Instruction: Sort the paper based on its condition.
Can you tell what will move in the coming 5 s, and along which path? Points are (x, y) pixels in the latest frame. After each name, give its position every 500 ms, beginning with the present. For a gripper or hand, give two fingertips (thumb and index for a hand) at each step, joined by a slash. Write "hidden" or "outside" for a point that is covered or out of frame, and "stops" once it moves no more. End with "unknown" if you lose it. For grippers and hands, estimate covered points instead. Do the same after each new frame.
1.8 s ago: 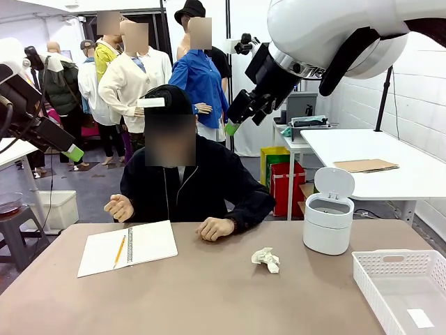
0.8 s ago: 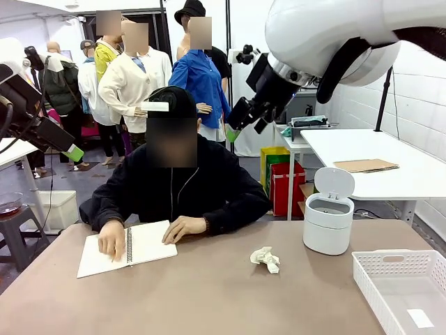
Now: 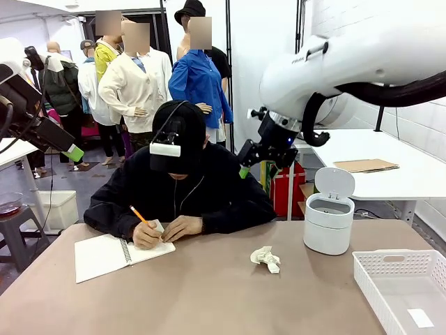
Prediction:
crumpled paper ball: (266, 260) (266, 260) (266, 260) (266, 260) (266, 260) (266, 260) (266, 260) (264, 257) (262, 255) (281, 228) (311, 208)
hand on the left: (156, 226)/(160, 236) (158, 228)/(162, 237) (159, 230)/(163, 239) (158, 230)/(162, 239) (157, 230)/(161, 239) (156, 230)/(160, 239) (155, 230)/(159, 239) (153, 231)/(157, 240) (151, 232)/(154, 241) stops
robot's right gripper: (270, 179)/(242, 178) (275, 211)/(247, 212) (273, 230)/(246, 233) (272, 229)/(245, 232) (275, 244)/(247, 245) (275, 258)/(247, 259) (275, 262)/(248, 264) (271, 264)/(251, 265) (266, 263)/(254, 264) (275, 238)/(262, 240) (317, 207)/(303, 211)

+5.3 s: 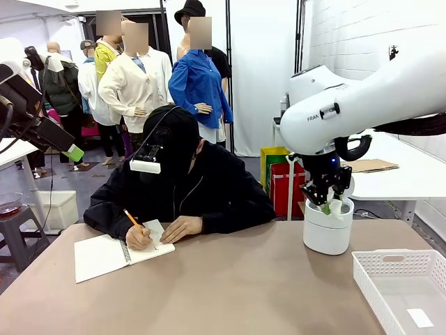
crumpled paper ball: (335, 207) (341, 192) (335, 189) (334, 191) (329, 207) (328, 213) stops
white notebook page: (147, 241) (147, 241) (147, 241) (149, 242) (157, 244) (161, 244) (160, 242) (157, 235) (157, 219) (157, 194) (176, 217)
spiral notebook: (124, 251) (124, 251) (124, 251) (126, 250) (135, 247) (139, 246) stops
orange pencil: (141, 229) (139, 229) (138, 230) (136, 230) (135, 233) (131, 239) (128, 245) stops
hand on the left: (148, 232)/(151, 241) (147, 233)/(149, 242) (145, 233)/(148, 242) (143, 235)/(144, 244) (135, 243)/(129, 253) (133, 245)/(125, 257) (135, 245)/(128, 259) stops
hand on the right: (169, 230)/(160, 241) (169, 230)/(160, 241) (169, 230)/(160, 241) (170, 229)/(162, 241) (179, 226)/(173, 241) (163, 239)/(162, 252) (144, 244)/(145, 252) (153, 225)/(150, 232) (165, 215)/(163, 221) (169, 205)/(173, 206) (192, 216)/(184, 225)
robot's right gripper: (337, 207)/(324, 214) (346, 191)/(336, 199) (337, 186)/(328, 194) (338, 184)/(326, 196) (339, 180)/(319, 198) (338, 182)/(318, 200) (338, 182)/(318, 200) (305, 173)/(285, 193) (272, 156)/(252, 174) (274, 146)/(253, 160) (266, 135)/(244, 142)

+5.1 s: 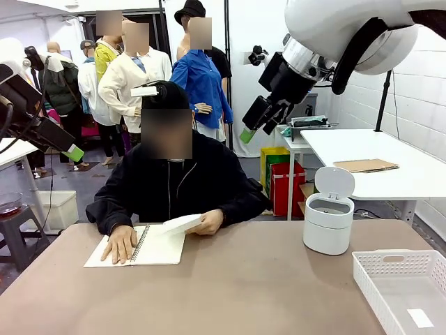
white notebook page: (181, 224) (168, 212) (155, 200) (170, 197) (205, 217) (263, 259) (264, 260) (266, 262) stops
spiral notebook: (139, 246) (139, 246) (139, 246) (139, 246) (139, 246) (138, 246) (136, 246) (134, 246) (128, 247) (124, 248) (124, 248)
orange pencil: (127, 247) (127, 247) (127, 247) (127, 247) (127, 247) (126, 244) (123, 228) (121, 212) (124, 196) (135, 203) (143, 218)
hand on the left: (135, 246)/(130, 258) (145, 220)/(146, 229) (155, 195)/(163, 200) (162, 195)/(172, 201) (149, 198)/(162, 210) (138, 194)/(150, 195) (135, 195)/(146, 199) (132, 197)/(141, 202) (129, 193)/(140, 199) (137, 200)/(148, 207) (148, 216)/(155, 224)
hand on the right: (197, 219)/(186, 231) (181, 203)/(177, 212) (164, 186)/(168, 193) (163, 187)/(169, 192) (197, 212)/(203, 218) (244, 256)/(252, 266) (219, 247)/(222, 257) (194, 239)/(192, 249) (169, 230)/(162, 239) (165, 228)/(158, 236) (167, 228)/(160, 236)
robot's right gripper: (265, 134)/(243, 141) (261, 129)/(241, 138) (261, 129)/(242, 138) (261, 129)/(242, 138) (261, 129)/(242, 138) (261, 129)/(242, 138) (261, 129)/(242, 138) (261, 129)/(242, 138) (267, 148)/(247, 155) (277, 179)/(257, 184) (275, 210)/(252, 216)

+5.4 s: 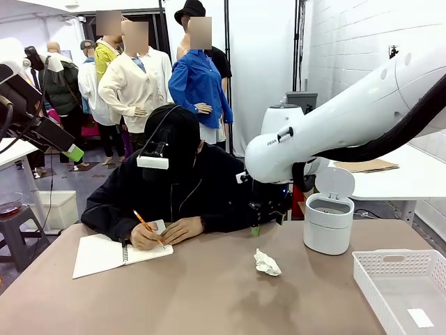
white notebook page: (267, 263) (267, 263) (267, 263) (267, 263) (267, 263) (267, 263) (268, 265) (267, 266) (276, 249) (298, 217) (312, 198)
hand on the left: (156, 228)/(160, 238) (154, 229)/(160, 238) (154, 230)/(160, 239) (154, 230)/(158, 238) (152, 230)/(157, 239) (152, 230)/(156, 239) (151, 231)/(155, 239) (150, 231)/(155, 239) stops
robot's right gripper: (278, 224)/(255, 234) (275, 230)/(252, 239) (277, 231)/(254, 242) (275, 250)/(252, 260) (275, 263)/(252, 273) (275, 264)/(252, 274) (271, 264)/(256, 271) (265, 269)/(254, 274) (268, 252)/(256, 258) (289, 215)/(283, 224) (320, 195)/(320, 205)

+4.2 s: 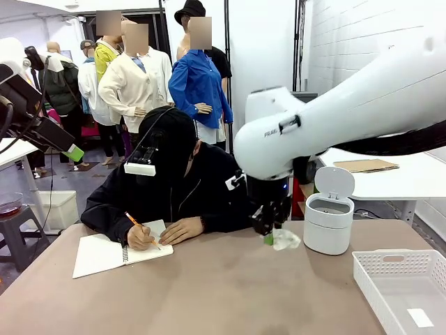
white notebook page: (283, 237) (308, 204) (315, 194) (322, 184) (327, 177) (327, 175) (325, 178) (325, 181) (326, 192) (326, 203) (326, 211)
orange pencil: (143, 231) (142, 231) (139, 231) (137, 231) (135, 231) (135, 231) (133, 230) stops
hand on the left: (149, 231)/(154, 239) (148, 231)/(153, 239) (145, 232)/(151, 240) (143, 232)/(148, 240) (141, 233)/(147, 241) (141, 233)/(146, 241) (138, 232)/(144, 241) stops
robot's right gripper: (277, 239)/(267, 246) (300, 203)/(296, 212) (322, 192)/(323, 202) (319, 190)/(319, 200) (324, 174)/(325, 183) (319, 172)/(320, 180) (319, 176)/(319, 184) (319, 176)/(319, 185) (320, 171)/(320, 187) (313, 174)/(313, 190) (315, 174)/(315, 190)

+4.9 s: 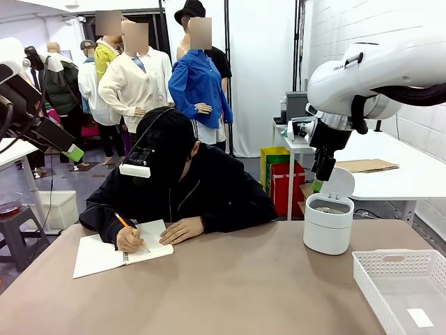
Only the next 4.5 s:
robot's right gripper: (315, 174)/(315, 189) (315, 174)/(315, 190) (299, 170)/(301, 187) (259, 152)/(263, 172) (253, 134)/(244, 147) (257, 142)/(245, 147) (263, 131)/(252, 138) (257, 126)/(244, 137) stops

